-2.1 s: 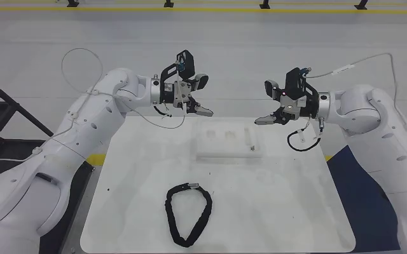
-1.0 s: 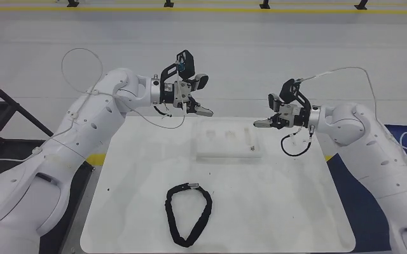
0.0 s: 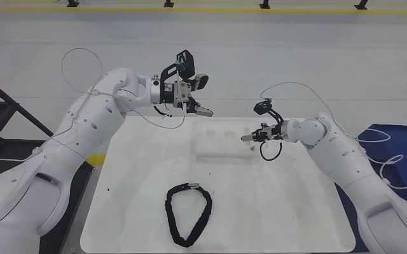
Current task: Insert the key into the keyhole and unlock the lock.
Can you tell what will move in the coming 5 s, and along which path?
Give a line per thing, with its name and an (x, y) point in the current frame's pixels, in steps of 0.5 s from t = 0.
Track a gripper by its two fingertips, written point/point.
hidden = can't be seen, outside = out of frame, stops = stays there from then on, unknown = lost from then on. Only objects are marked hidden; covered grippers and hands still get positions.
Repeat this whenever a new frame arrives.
small silver key: (252, 148) (252, 148) (252, 148) (252, 148) (252, 148) (252, 148) (252, 148) (252, 148) (251, 146) (248, 142) (246, 139)
robot's right gripper: (241, 140)/(260, 130) (239, 145)/(260, 139) (237, 147)/(257, 141) (237, 147)/(259, 141) (234, 149)/(260, 145) (235, 151)/(261, 149) (243, 150)/(256, 149) (249, 150)/(253, 150) (251, 149)/(252, 149) (248, 142)/(248, 142) (244, 140)/(245, 140)

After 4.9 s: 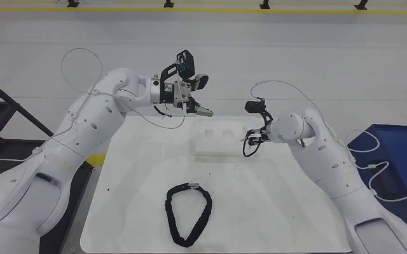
small silver key: (245, 139) (246, 138) (255, 133) (269, 132) stops
robot's left gripper: (207, 79)/(212, 115) (207, 79)/(212, 115) (207, 79)/(212, 115) (207, 79)/(212, 115) (207, 79)/(212, 115) (206, 84)/(212, 120) (201, 115)/(203, 150) (197, 146)/(195, 180) (196, 150)/(194, 183) (197, 152)/(195, 185) (194, 161)/(188, 197)
robot's right gripper: (245, 140)/(245, 139) (247, 139)/(247, 139) (257, 134)/(257, 134) (273, 133)/(273, 132) stops

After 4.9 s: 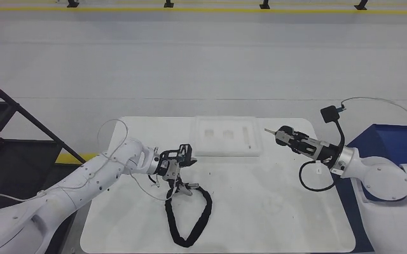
small silver key: (272, 132) (272, 132) (272, 132) (271, 134) (266, 141) (260, 148) (254, 157) (256, 159) stops
black sleeved chain lock: (188, 213) (188, 213) (188, 213) (190, 212) (199, 202) (207, 193) (219, 182) (230, 163) (230, 164) (231, 166) (234, 167)
robot's left gripper: (195, 160)/(191, 196) (189, 169)/(183, 205) (193, 169)/(188, 205) (195, 175)/(190, 202) (197, 184)/(197, 185) (208, 169)/(208, 170) (230, 161)/(230, 162) (239, 149)/(239, 150) (238, 149)/(238, 150) (240, 150)/(240, 151) (245, 153)/(245, 154)
robot's right gripper: (274, 133)/(274, 133) (274, 133)/(274, 133) (274, 133)/(274, 133) (274, 133)/(274, 133) (274, 133)/(274, 133) (272, 135)/(273, 135) (256, 158)/(256, 157) (257, 161)/(257, 160) stops

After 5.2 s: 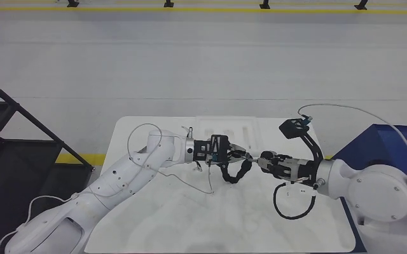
small silver key: (258, 161) (258, 158) (258, 158) (256, 158) (252, 159) (252, 159) (253, 156) (249, 152) (247, 151) (249, 153) (250, 154)
black sleeved chain lock: (236, 168) (237, 169) (238, 170) (238, 170) (238, 171) (237, 171) (233, 171) (229, 171) stops
robot's left gripper: (246, 153)/(246, 154) (248, 154)/(248, 156) (249, 156)/(249, 157) (249, 154)/(249, 156) (251, 156)/(251, 158) (249, 158)/(249, 159) (243, 154)/(243, 156) (239, 154)/(239, 155) (237, 154)/(237, 156) (240, 155)/(240, 157) (241, 156)/(241, 157)
robot's right gripper: (256, 162)/(257, 161) (258, 158)/(259, 158) (258, 158)/(259, 158) (255, 159)/(256, 159) (253, 160)/(253, 160) (244, 160)/(261, 157) (242, 189)/(267, 162) (242, 199)/(261, 163) (247, 192)/(265, 149) (241, 201)/(252, 151) (239, 201)/(250, 151)

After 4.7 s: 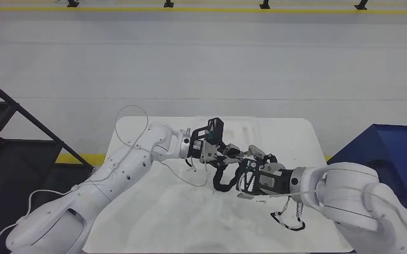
small silver key: (250, 153) (250, 155) (250, 158) (250, 161) (251, 162) (249, 163) (241, 166) (232, 173) (228, 175) stops
black sleeved chain lock: (228, 172) (229, 173) (229, 174) (229, 175) (233, 179) (234, 182) (229, 183) (225, 185) stops
robot's left gripper: (241, 156)/(241, 157) (241, 157)/(241, 159) (241, 161)/(241, 162) (241, 163)/(241, 164) (242, 166)/(242, 167) (240, 164)/(240, 166) (230, 166)/(230, 168) (219, 173)/(219, 174) (217, 168)/(216, 183) (218, 130)/(218, 167) (211, 91)/(214, 131)
robot's right gripper: (239, 201)/(250, 151) (244, 198)/(254, 148) (248, 181)/(253, 148) (248, 165)/(250, 158) (249, 161)/(249, 161) (246, 173)/(254, 151) (249, 184)/(266, 140) (252, 186)/(269, 143) (250, 188)/(264, 147) (250, 181)/(262, 143) (261, 160)/(266, 120)

